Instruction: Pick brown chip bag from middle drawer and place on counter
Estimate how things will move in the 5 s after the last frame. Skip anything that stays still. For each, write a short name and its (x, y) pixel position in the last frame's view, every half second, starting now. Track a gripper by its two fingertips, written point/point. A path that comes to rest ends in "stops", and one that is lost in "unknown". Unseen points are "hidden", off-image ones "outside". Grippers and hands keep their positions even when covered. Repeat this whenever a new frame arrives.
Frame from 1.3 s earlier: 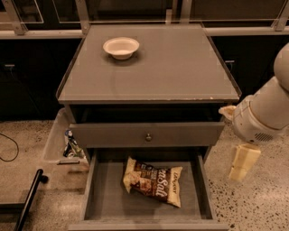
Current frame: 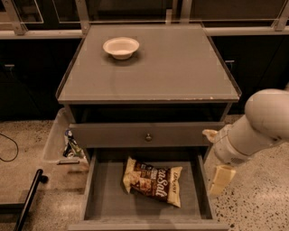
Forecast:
robot gripper with yellow fingers: (203, 132)/(213, 194) (193, 142)/(198, 199) (188, 146)/(193, 201) (186, 148)/(190, 201) (178, 152)/(181, 203) (169, 158)/(172, 207) (162, 162)/(165, 210) (158, 162)/(161, 209) (157, 159)/(159, 205) (156, 160)/(157, 205) (156, 163)/(156, 203)

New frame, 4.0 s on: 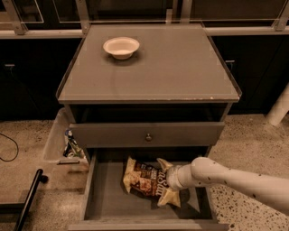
brown chip bag: (153, 182) (153, 182) (153, 182) (152, 181) (152, 181) (152, 181) (153, 181) (156, 177) (162, 170) (168, 162) (169, 151)
robot gripper with yellow fingers: (157, 159)/(159, 205) (156, 160)/(157, 205) (156, 163)/(156, 203) (156, 167)/(154, 199) (155, 169)/(153, 195) (155, 170)/(153, 195) (157, 171)/(155, 192) (162, 169)/(160, 187) (168, 160)/(168, 179) (175, 151)/(175, 172) (176, 140)/(178, 162)

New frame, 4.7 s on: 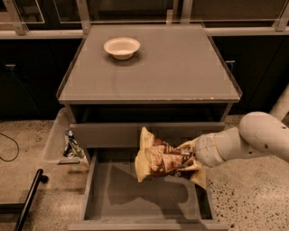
brown chip bag: (170, 159) (168, 147) (167, 136) (166, 117) (164, 88) (165, 74) (163, 63) (164, 51) (168, 46) (173, 53) (177, 56)
robot gripper with yellow fingers: (177, 148)/(178, 169) (175, 136)/(178, 158) (172, 123)/(179, 147) (174, 104)/(179, 129) (177, 74)/(175, 101) (180, 59)/(176, 87) (177, 49)/(173, 76) (178, 37)/(172, 63) (182, 33)/(174, 57) (186, 42)/(178, 62) (189, 45)/(180, 65)

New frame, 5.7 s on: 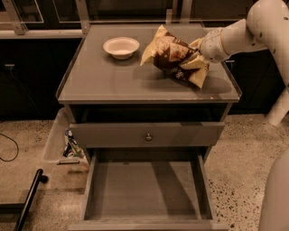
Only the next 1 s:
robot gripper with yellow fingers: (189, 46)/(180, 66) (188, 44)/(181, 70) (185, 39)/(183, 82)

